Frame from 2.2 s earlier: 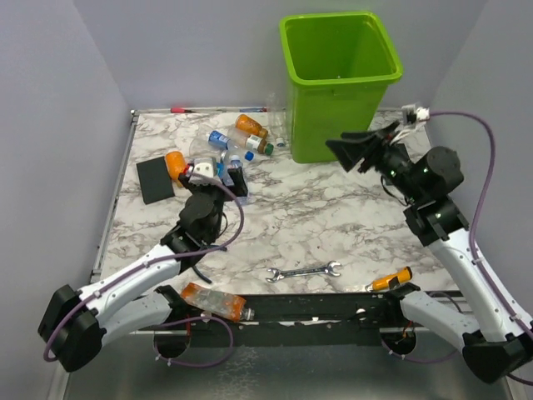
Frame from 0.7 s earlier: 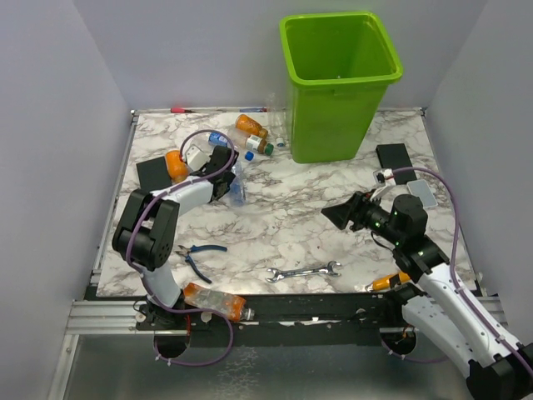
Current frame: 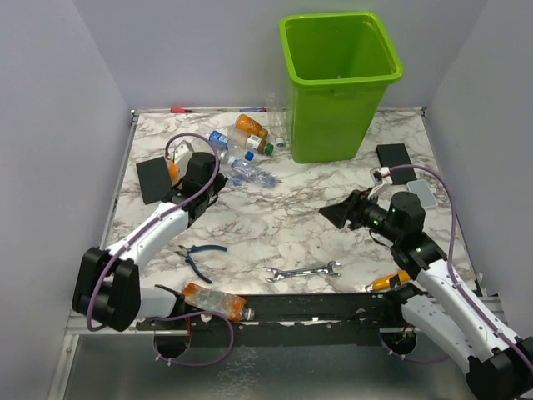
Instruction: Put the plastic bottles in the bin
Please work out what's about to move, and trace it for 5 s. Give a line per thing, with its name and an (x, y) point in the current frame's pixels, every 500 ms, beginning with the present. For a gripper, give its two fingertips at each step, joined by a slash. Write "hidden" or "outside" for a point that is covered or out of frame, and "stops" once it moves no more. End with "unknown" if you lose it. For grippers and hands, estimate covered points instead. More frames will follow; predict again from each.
clear bottle with wide blue label: (218, 168) (238, 167) (258, 158) (265, 159) (286, 184) (290, 206) (295, 206) (303, 202) (311, 199) (312, 205) (339, 159)
robot's left gripper: (221, 176)/(221, 176) (248, 177)/(248, 177) (268, 178)/(268, 178) (251, 170)/(271, 179) (255, 174)/(275, 203) (279, 195)/(280, 219) (284, 196)/(285, 207) (300, 204)/(306, 216) (316, 210)/(319, 217) (316, 212)/(320, 219) (261, 171)/(286, 189)
robot's right gripper: (321, 209)/(332, 207) (288, 211)/(298, 208) (271, 189)/(282, 190) (282, 192)/(285, 191) (312, 217)/(318, 215) (311, 225)/(317, 222) (310, 228)/(320, 222) (323, 189)/(339, 174) (315, 167)/(330, 155) (308, 162)/(313, 160) (343, 119)/(351, 116)

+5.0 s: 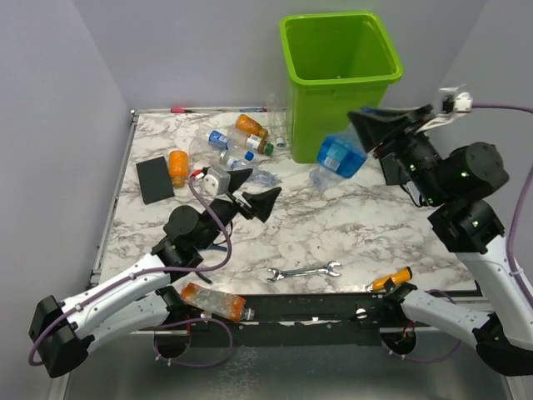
clear bottle with wide blue label: (341, 156) (371, 40) (367, 56) (351, 69) stops
crushed bottle with orange label: (217, 302) (217, 302) (217, 302) (217, 302) (217, 302) (217, 302) (217, 302) (217, 302) (217, 302) (217, 302) (224, 292)
robot's left gripper: (254, 169)/(280, 186) (215, 173)/(248, 177) (215, 174)/(248, 178) (217, 175)/(250, 180) (217, 176)/(250, 181) (222, 177)/(253, 179) (213, 203)/(242, 199) (196, 191)/(227, 187) stops
robot's right gripper: (352, 109)/(361, 106) outside/(411, 0) (388, 18)/(398, 21) (348, 25)/(382, 33) (340, 91)/(364, 78) (321, 202)/(339, 200) (291, 252)/(306, 246) (258, 297)/(267, 280) (245, 315)/(252, 294) (246, 324)/(251, 306) (245, 318)/(247, 309)

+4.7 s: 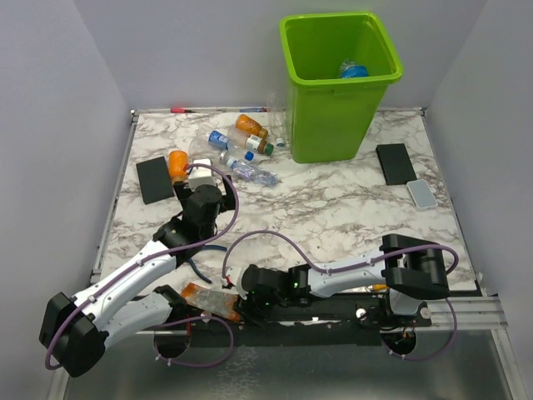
crushed bottle with orange label: (217, 302) (228, 284) (249, 255) (261, 234) (263, 232) (265, 234) (269, 234) (281, 223) (283, 223) hidden hidden
blue-handled pliers: (201, 259) (200, 253) (200, 248) (200, 248) (200, 248) (200, 248) (200, 248) hidden (200, 248) stops
robot's left gripper: (197, 191)/(228, 188) (196, 191)/(227, 187) (184, 189)/(215, 182) (196, 192)/(227, 189) (222, 193)/(249, 194) (245, 201)/(258, 201) (239, 223)/(251, 221) (256, 232)/(269, 233) (261, 201)/(288, 208) (264, 222)/(288, 237) (269, 226)/(287, 239)
robot's right gripper: (245, 324)/(250, 309) (250, 312)/(253, 304) (278, 273)/(283, 267) (280, 260)/(299, 242) (274, 247)/(283, 244) (265, 253)/(284, 251) (271, 239)/(291, 241) (272, 223)/(293, 225) (300, 224)/(321, 223) (309, 228)/(329, 227) (310, 230)/(331, 229)

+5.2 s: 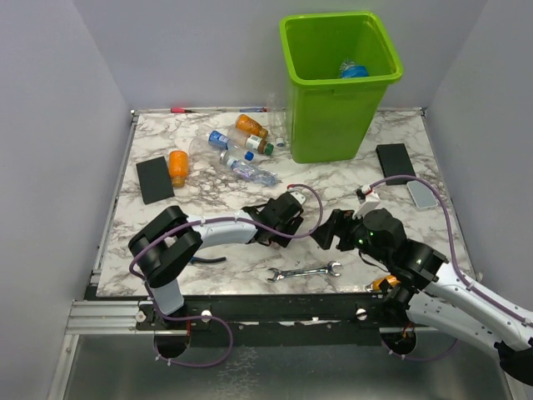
crushed bottle with orange label: hidden hidden (292, 187) (284, 196) (282, 199) (327, 135) (371, 32) (363, 40) (323, 77) (318, 78) (318, 78)
robot's left gripper: (270, 227)/(286, 238) (283, 201)/(289, 205) (284, 206)/(288, 213) (279, 210)/(283, 216) (277, 209)/(281, 216) (254, 189)/(277, 212) (222, 181)/(253, 189) (221, 181)/(253, 188) (224, 182)/(255, 190) (217, 177)/(250, 180) (184, 173)/(213, 163)
robot's right gripper: (311, 231)/(331, 229) (313, 215)/(331, 211) (330, 178)/(341, 164) (294, 162)/(311, 155) (290, 166)/(294, 165) (336, 115)/(343, 113) (390, 9)/(401, 13) (379, 9)/(395, 17) (349, 7)/(381, 18) (330, 114)/(351, 105) (317, 213)/(333, 213)

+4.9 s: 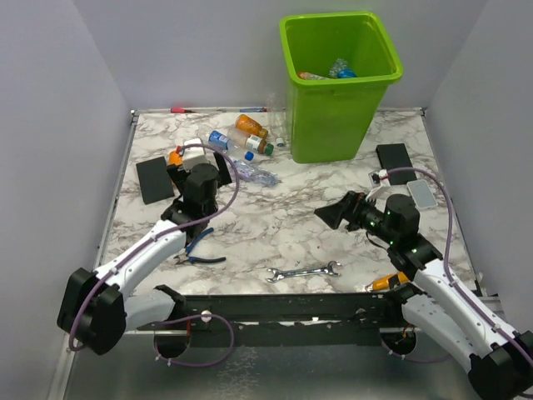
small orange juice bottle: (177, 168) hidden (181, 170) (182, 171) hidden hidden (270, 238) (271, 235) (272, 210) (273, 187) (272, 184)
robot's left gripper: (189, 172)/(219, 164) (166, 165)/(193, 159) (167, 165)/(192, 165) (166, 171)/(185, 171) (169, 167)/(187, 165) (267, 204)/(281, 221) (275, 231)/(269, 247) (279, 234)/(269, 249) (278, 217)/(270, 242) (256, 202)/(284, 218) (228, 210)/(250, 198)
robot's right gripper: (317, 209)/(333, 209) (314, 221)/(329, 220) (316, 221)/(331, 217) (316, 223)/(332, 220) (317, 220)/(333, 216) (323, 212)/(342, 209) (332, 214)/(353, 211) (330, 222)/(350, 221) (325, 224)/(343, 224) (308, 197)/(326, 203) (294, 165)/(309, 173)

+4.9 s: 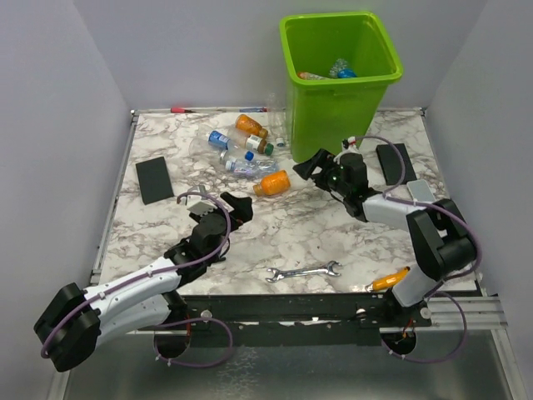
small orange juice bottle: (272, 184) (272, 183) (272, 185) (272, 187) (273, 187) (265, 192) (264, 193) (263, 196) (262, 197) (266, 196) (271, 195)
robot's left gripper: (228, 209)/(250, 198) (235, 218)/(256, 207) (243, 226)/(265, 215) (246, 219)/(267, 209) (239, 226)/(257, 216) (245, 224)/(264, 214) (244, 209)/(269, 201) (246, 182)/(273, 191) (247, 192)/(271, 203) (252, 200)/(267, 207) (267, 173)/(281, 186)
robot's right gripper: (295, 167)/(311, 175) (279, 162)/(293, 169) (283, 195)/(292, 201) (289, 186)/(302, 190) (281, 165)/(289, 167) (285, 192)/(291, 195) (288, 204)/(297, 208) (303, 208)/(323, 211) (315, 215)/(335, 217) (320, 209)/(341, 210) (312, 188)/(327, 174)

